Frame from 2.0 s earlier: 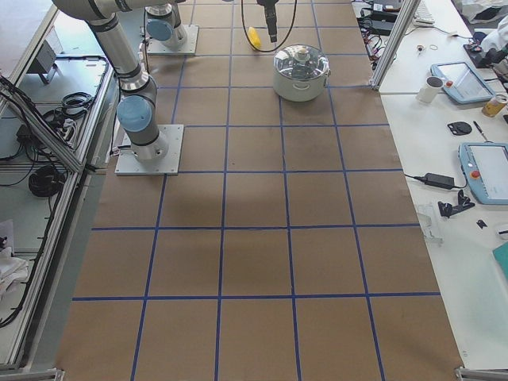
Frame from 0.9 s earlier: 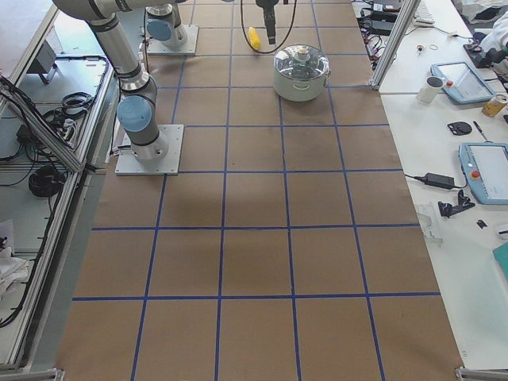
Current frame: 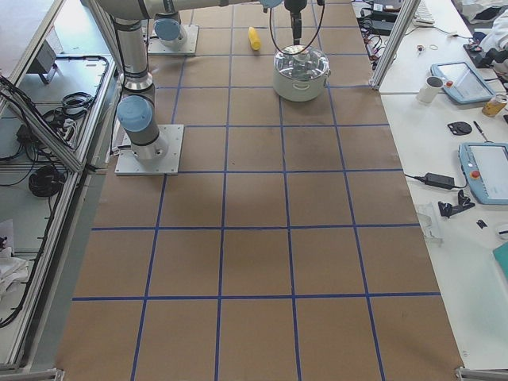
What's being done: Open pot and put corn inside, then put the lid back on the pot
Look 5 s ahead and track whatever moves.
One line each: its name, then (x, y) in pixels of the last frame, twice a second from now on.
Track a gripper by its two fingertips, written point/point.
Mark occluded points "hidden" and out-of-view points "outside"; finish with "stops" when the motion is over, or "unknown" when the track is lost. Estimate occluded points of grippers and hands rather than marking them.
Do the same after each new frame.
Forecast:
glass pot lid: (302, 61) (302, 61) (302, 61) (302, 61) (303, 58) (304, 55) (302, 52) (297, 50) (287, 57) (277, 64) (277, 64)
yellow corn cob: (254, 38) (254, 38) (254, 38) (254, 38) (254, 38) (254, 38) (254, 38) (255, 38) (256, 30) (258, 21) (275, 19)
robot's left gripper: (274, 10)/(265, 17) (270, 19)/(256, 23) (262, 31)/(248, 33) (263, 36)/(248, 37) (264, 37)/(249, 38) (261, 40)/(246, 41) (260, 42)/(247, 43) (258, 44)/(250, 44) (255, 41)/(250, 42) (261, 26)/(257, 27) (275, 14)/(272, 16)
robot's right gripper: (294, 31)/(296, 46) (303, 41)/(304, 54) (305, 47)/(306, 60) (303, 50)/(303, 62) (303, 51)/(302, 61) (304, 52)/(303, 59) (307, 39)/(307, 47) (300, 37)/(301, 46) (283, 47)/(285, 56) (278, 50)/(281, 59) (278, 50)/(281, 59)

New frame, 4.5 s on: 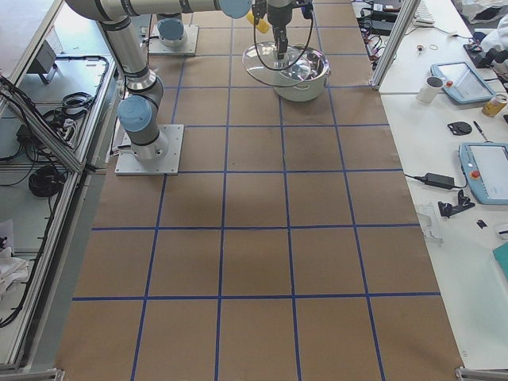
yellow corn cob: (258, 21) (275, 19) (292, 17) (300, 28) (305, 41) (310, 54) (309, 59) (307, 63) (305, 66) (302, 70) (302, 70)
robot's left gripper: (261, 25)/(258, 27) (275, 14)/(273, 16) (295, 16)/(295, 18) (302, 24)/(302, 27) (310, 43)/(311, 45) (310, 55)/(311, 58) (309, 60)/(310, 63) (314, 60)/(315, 63) (315, 60)/(317, 65) (309, 55)/(313, 63) (306, 39)/(309, 48)

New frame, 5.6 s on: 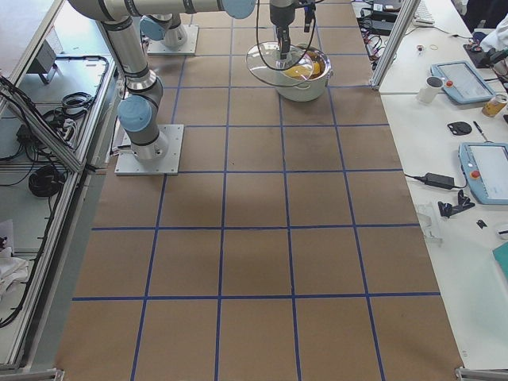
glass pot lid: (280, 64) (289, 57) (294, 56) (299, 57) (303, 59) stops
robot's left gripper: (304, 19)/(302, 26) (296, 4)/(290, 10) outside outside outside outside outside outside outside outside outside
robot's right gripper: (283, 50)/(285, 59) (290, 44)/(292, 53) (301, 40)/(301, 48) (306, 44)/(305, 52) (307, 48)/(306, 56) (307, 50)/(306, 57) stops

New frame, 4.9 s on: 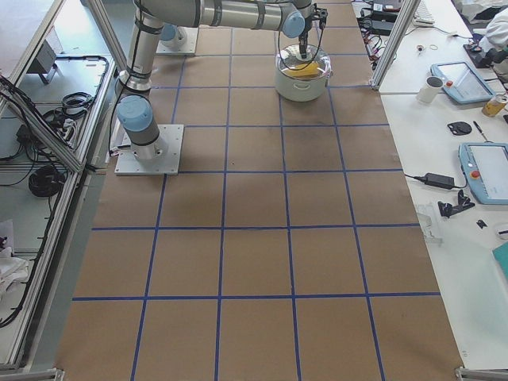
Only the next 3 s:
robot's right gripper: (305, 52)/(304, 59) (304, 53)/(304, 60) (305, 50)/(304, 61) (303, 39)/(302, 53) (283, 27)/(281, 42) (272, 30)/(272, 45) (271, 30)/(272, 45)

